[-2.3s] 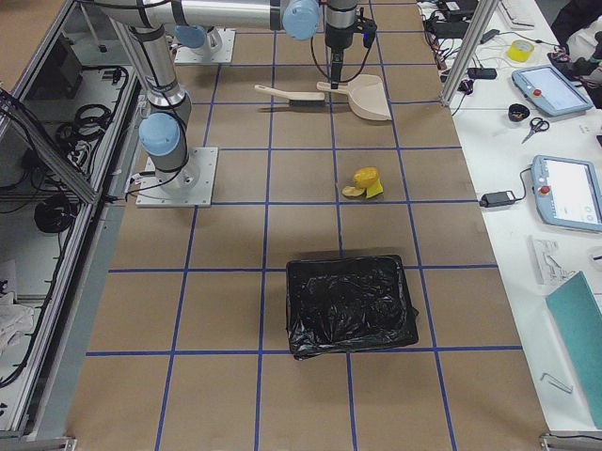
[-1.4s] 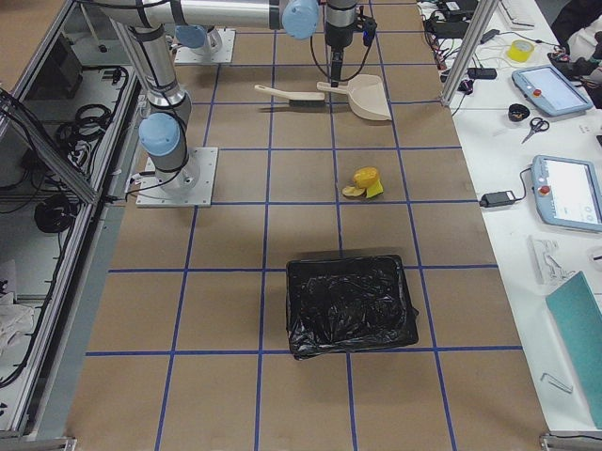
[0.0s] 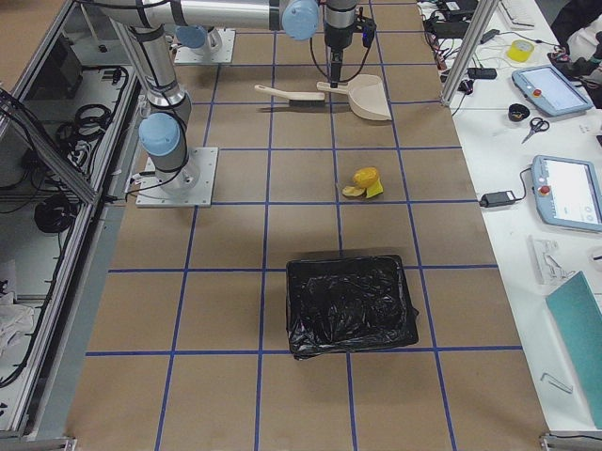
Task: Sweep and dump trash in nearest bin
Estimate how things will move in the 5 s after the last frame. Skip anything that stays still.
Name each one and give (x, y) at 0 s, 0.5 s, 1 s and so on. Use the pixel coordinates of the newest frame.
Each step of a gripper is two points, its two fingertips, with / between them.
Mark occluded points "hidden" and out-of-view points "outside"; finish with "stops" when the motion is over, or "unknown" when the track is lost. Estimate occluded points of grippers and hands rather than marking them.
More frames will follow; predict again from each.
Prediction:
robot's left gripper: outside outside/(303, 5) (299, 6)/(296, 16) (289, 27)/(284, 38) (276, 51)/(272, 63) (271, 62)/(268, 74) (271, 72)/(266, 85) (269, 80)/(264, 93) (266, 84)/(262, 95) (266, 88)/(264, 92) (265, 84)/(264, 88)
robot's right gripper: (335, 68)/(334, 87) (342, 64)/(342, 83) (349, 65)/(349, 83) (348, 67)/(348, 84) (341, 77)/(343, 93) (335, 82)/(339, 98) (334, 84)/(336, 98) (333, 84)/(336, 96) stops

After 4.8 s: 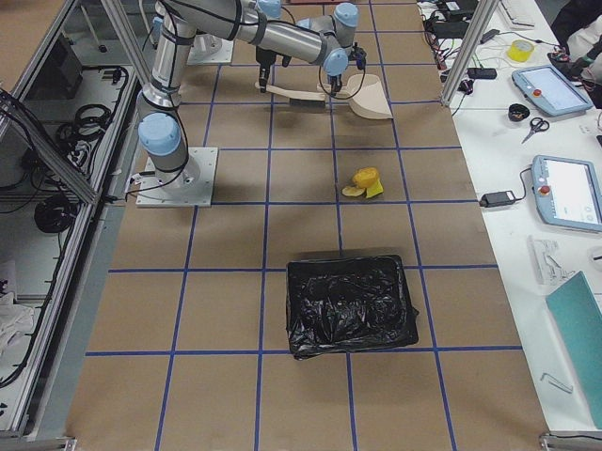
beige dustpan: (363, 96) (371, 99) (378, 102) (380, 121) (379, 144) (379, 167) (374, 190) (367, 212) (365, 212) stops
beige hand brush with black bristles: (293, 95) (300, 86) (306, 78) (318, 73) (330, 69) (343, 65) (350, 81) (355, 102) (354, 121) (353, 140) (352, 159)
robot's left gripper: (266, 86)/(265, 90) (267, 81)/(266, 85) (276, 73)/(277, 77) (293, 60)/(294, 64) (302, 56)/(303, 60) (312, 58)/(314, 62) (321, 75)/(322, 78) (324, 104)/(326, 108) (326, 132)/(329, 136) (325, 149)/(328, 153) (324, 159)/(326, 163)
robot's right gripper: (332, 89)/(333, 95) (338, 86)/(339, 92) (345, 96)/(348, 102) (349, 119)/(354, 125) (351, 149)/(359, 154) (347, 175)/(356, 181) (346, 212)/(356, 217) (345, 235)/(356, 240) (344, 242)/(355, 246) (345, 243)/(356, 247) (347, 238)/(357, 241)

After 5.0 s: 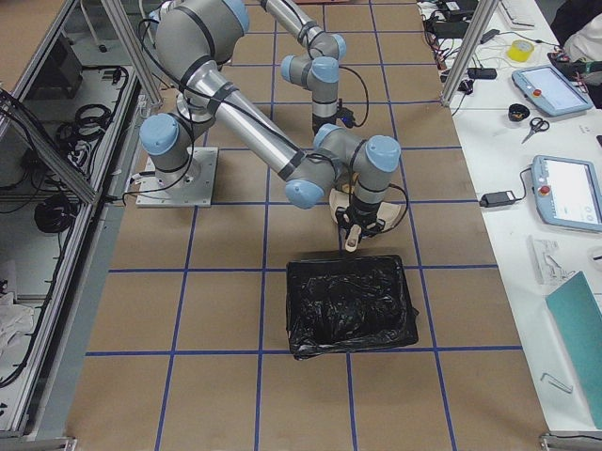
beige hand brush with black bristles: (352, 158) (350, 172) (345, 181) (337, 185) (331, 183) (323, 183) (314, 185) (310, 189) (310, 190) (312, 175) (313, 160)
robot's left gripper: (324, 158)/(326, 162) (324, 166)/(327, 170) (322, 178)/(324, 182) (313, 189)/(315, 192) (303, 190)/(306, 194) (293, 189)/(296, 192) (284, 187)/(287, 189) (284, 194)/(287, 196) (274, 200)/(279, 203) (260, 199)/(264, 202) (266, 179)/(269, 182)

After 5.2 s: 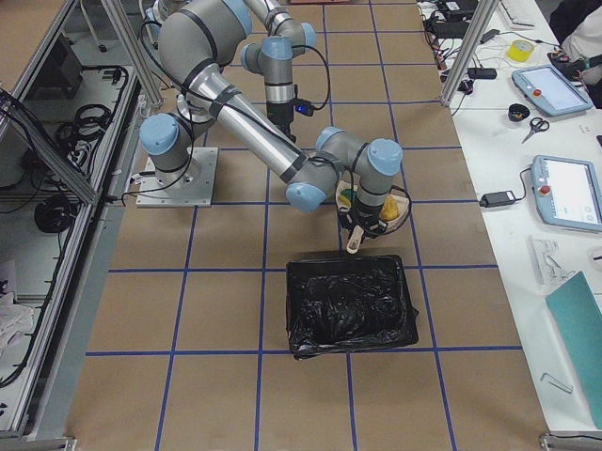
beige dustpan: (370, 210) (371, 211) (372, 216) (359, 252) (347, 289) (339, 316) (339, 322) (340, 327) (346, 322) (351, 318) (368, 289)
beige hand brush with black bristles: (314, 153) (333, 126) (349, 100) (330, 96) (311, 92) (298, 89) (296, 90) (294, 90) (292, 91) stops
orange oval bread roll: (388, 209) (391, 207) (393, 207) (380, 238) (366, 269) (356, 290) (353, 288) (350, 286) (354, 284) (357, 282) (358, 281)
yellow sponge piece: (347, 197) (346, 198) (345, 199) hidden hidden hidden hidden (297, 301) hidden hidden (315, 294)
robot's left gripper: (282, 163)/(285, 165) (308, 126)/(311, 129) (316, 100)/(318, 103) (294, 86)/(295, 90) (272, 81)/(272, 85) (265, 78)/(264, 82) (264, 78)/(263, 82) (263, 79)/(262, 83) (263, 80)/(262, 84) stops
robot's right gripper: (350, 238)/(360, 242) (358, 227)/(369, 230) (353, 247)/(366, 250) (340, 284)/(355, 287) (318, 333)/(333, 336) (306, 353)/(322, 357) (295, 353)/(310, 359) (296, 348)/(311, 353) (298, 347)/(313, 353) (302, 344)/(317, 350) (333, 307)/(348, 312)

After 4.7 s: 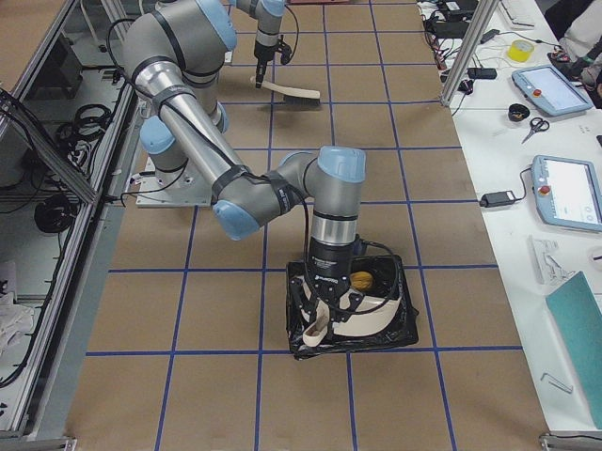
beige dustpan: (354, 317) (377, 271) (403, 225) (424, 182) (426, 149) (404, 129) (383, 109) (362, 91) (355, 96) (359, 94) (362, 93)
robot's left gripper: (260, 81)/(260, 86) (260, 81)/(259, 86) (264, 76)/(263, 84) (282, 47)/(279, 63) (312, 5)/(315, 19) outside/(322, 3) outside outside outside outside outside
robot's right gripper: (313, 334)/(328, 339) (343, 285)/(358, 290) (368, 240)/(381, 244) (385, 189)/(396, 192) (385, 155)/(394, 159) (370, 118)/(375, 123) (352, 90)/(353, 96) (328, 83)/(329, 88) (325, 85)/(325, 91) (329, 86)/(329, 92) (330, 88)/(331, 93)

